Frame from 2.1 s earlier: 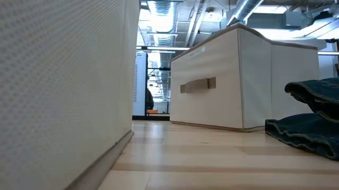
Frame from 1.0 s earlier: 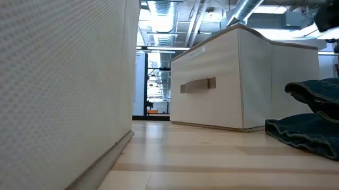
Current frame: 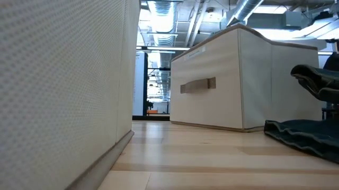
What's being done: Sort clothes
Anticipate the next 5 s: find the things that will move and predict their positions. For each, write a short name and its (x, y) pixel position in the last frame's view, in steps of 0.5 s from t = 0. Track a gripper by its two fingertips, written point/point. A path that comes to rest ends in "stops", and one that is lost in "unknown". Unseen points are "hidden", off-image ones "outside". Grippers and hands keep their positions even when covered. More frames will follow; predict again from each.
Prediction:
dark blue jeans: (311, 116) (311, 114) (303, 116) (293, 103) (285, 74) (281, 59) (282, 44) (288, 25) (208, 11) (196, 3) (173, 2)
robot's right gripper: outside outside outside (336, 54)/(336, 54) (317, 5)/(317, 5) outside outside outside outside outside outside

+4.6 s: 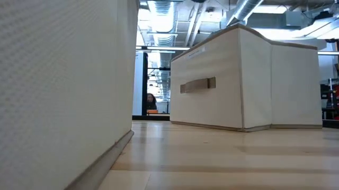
dark blue jeans: (198, 1) (167, 3) (148, 4) hidden hidden hidden hidden hidden hidden hidden hidden
robot's right gripper: outside outside outside outside outside outside outside outside outside outside (107, 51)/(107, 51)

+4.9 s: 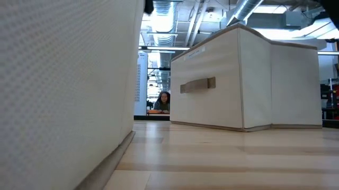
robot's left gripper: outside outside outside outside (112, 11)/(112, 11) (117, 31)/(117, 31) (117, 32)/(117, 32) (119, 40)/(119, 40) (120, 51)/(120, 51) (115, 55)/(115, 55) (115, 59)/(115, 59)
robot's right gripper: (108, 37)/(108, 37) (102, 46)/(102, 46) outside outside outside outside (267, 14)/(267, 14) (268, 16)/(268, 16) outside (287, 28)/(287, 28) (278, 46)/(278, 46)

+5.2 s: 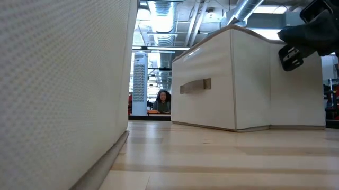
robot's left gripper: (117, 68)/(117, 68) (117, 79)/(117, 79) (117, 83)/(117, 83) stops
robot's right gripper: (273, 42)/(273, 42) (268, 48)/(268, 48) (267, 48)/(267, 48) (271, 68)/(270, 70) (280, 88)/(279, 90) stops

